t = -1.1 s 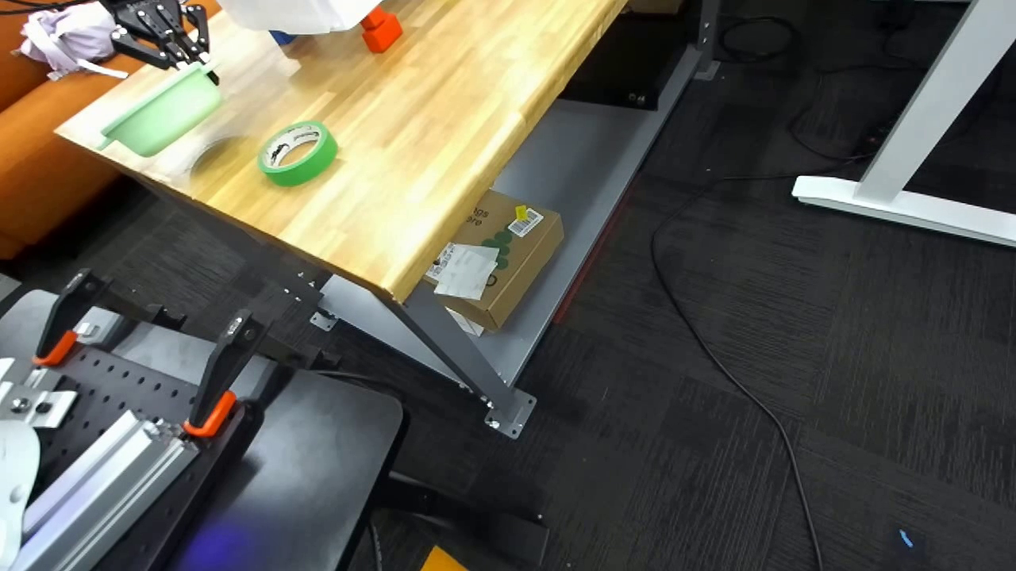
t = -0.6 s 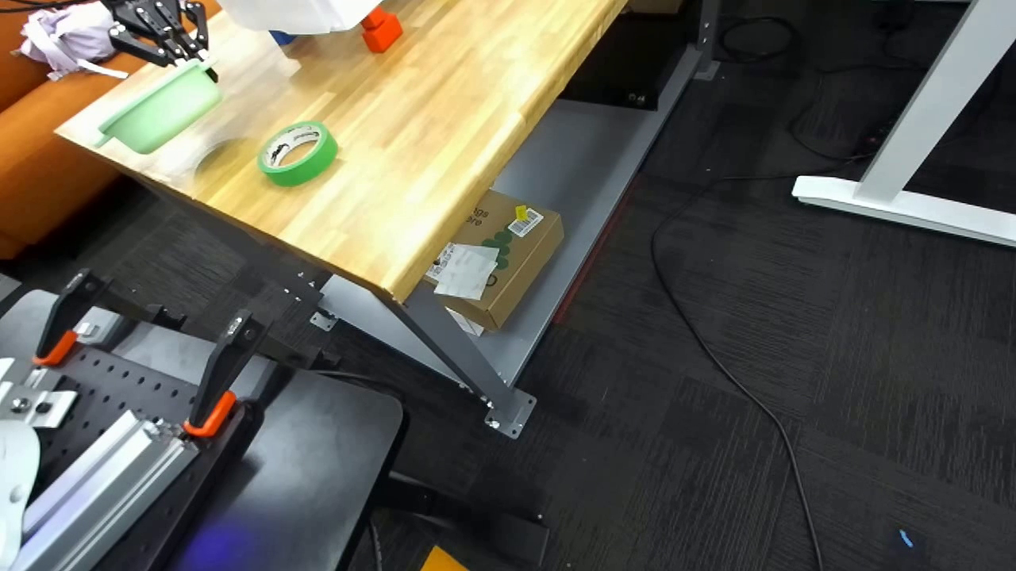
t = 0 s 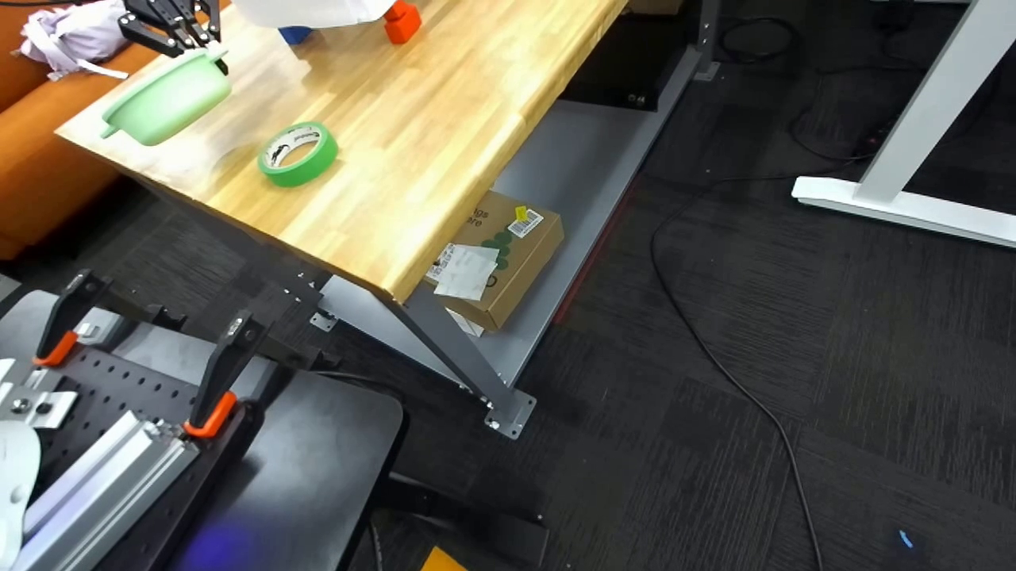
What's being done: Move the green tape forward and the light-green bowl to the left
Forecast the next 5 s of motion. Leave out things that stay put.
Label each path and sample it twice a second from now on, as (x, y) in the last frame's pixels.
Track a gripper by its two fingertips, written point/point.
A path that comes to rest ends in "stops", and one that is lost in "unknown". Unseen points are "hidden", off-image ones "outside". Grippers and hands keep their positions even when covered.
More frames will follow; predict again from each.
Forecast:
black robot gripper: (219, 75)/(225, 71) (218, 75)/(225, 71) (218, 75)/(224, 71) (212, 73)/(218, 70) (203, 70)/(210, 67) (194, 67)/(201, 64) (191, 71)/(197, 66) (191, 74)/(199, 67) (187, 84)/(210, 67) (160, 81)/(205, 64) (110, 77)/(157, 58)

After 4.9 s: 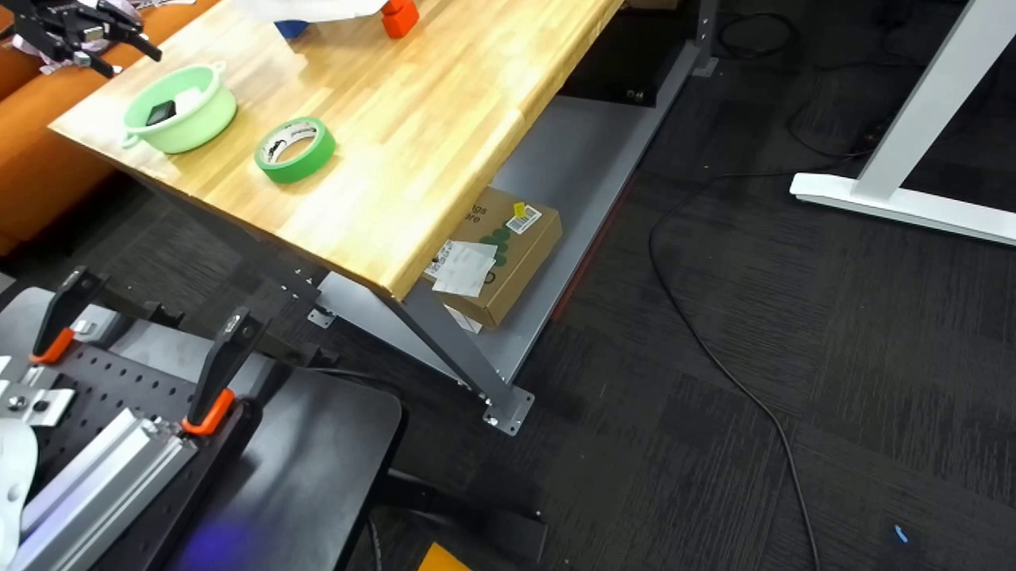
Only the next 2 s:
black robot gripper: (113, 76)/(159, 57) (92, 84)/(142, 65) (38, 116)/(93, 94) (27, 132)/(82, 107) (23, 146)/(78, 118)

